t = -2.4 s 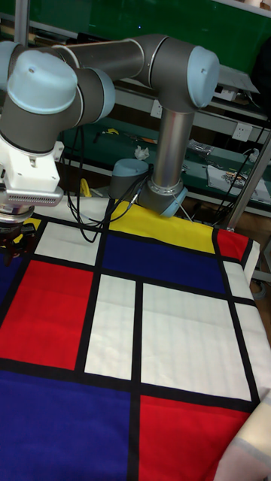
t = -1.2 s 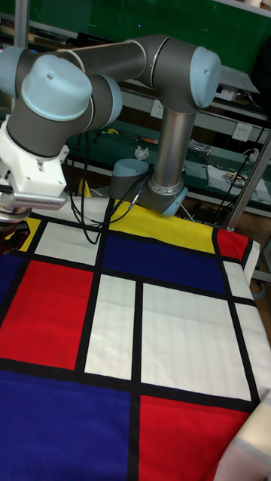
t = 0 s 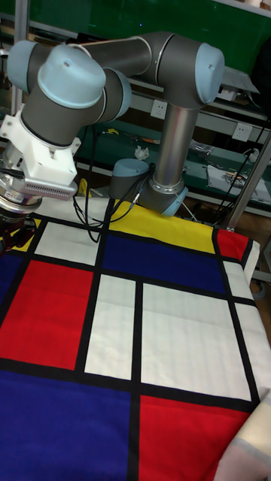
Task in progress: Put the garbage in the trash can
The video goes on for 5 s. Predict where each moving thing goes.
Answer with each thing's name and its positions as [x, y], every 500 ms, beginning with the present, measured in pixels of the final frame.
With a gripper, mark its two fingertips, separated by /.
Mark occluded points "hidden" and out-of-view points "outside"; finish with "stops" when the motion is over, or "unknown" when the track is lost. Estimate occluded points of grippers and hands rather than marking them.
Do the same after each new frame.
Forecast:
black two-finger gripper: outside outside outside outside [0, 257]/[16, 263] [0, 257]/[9, 263] [0, 258]/[2, 262] outside outside outside outside

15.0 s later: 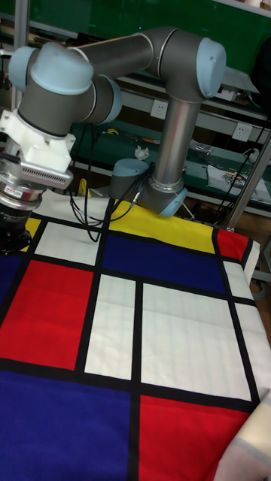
black two-finger gripper: outside outside outside outside outside outside outside outside outside [15, 273]/[19, 274] [74, 292]/[77, 292]

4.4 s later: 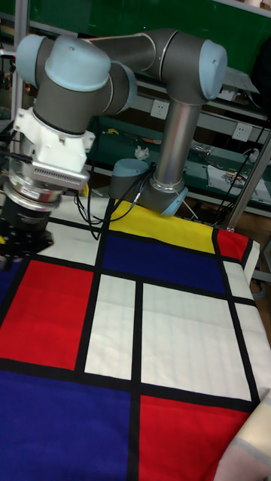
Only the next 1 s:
black two-finger gripper: [4, 269]/[7, 270] [62, 288]/[65, 289] [91, 308]/[94, 309]

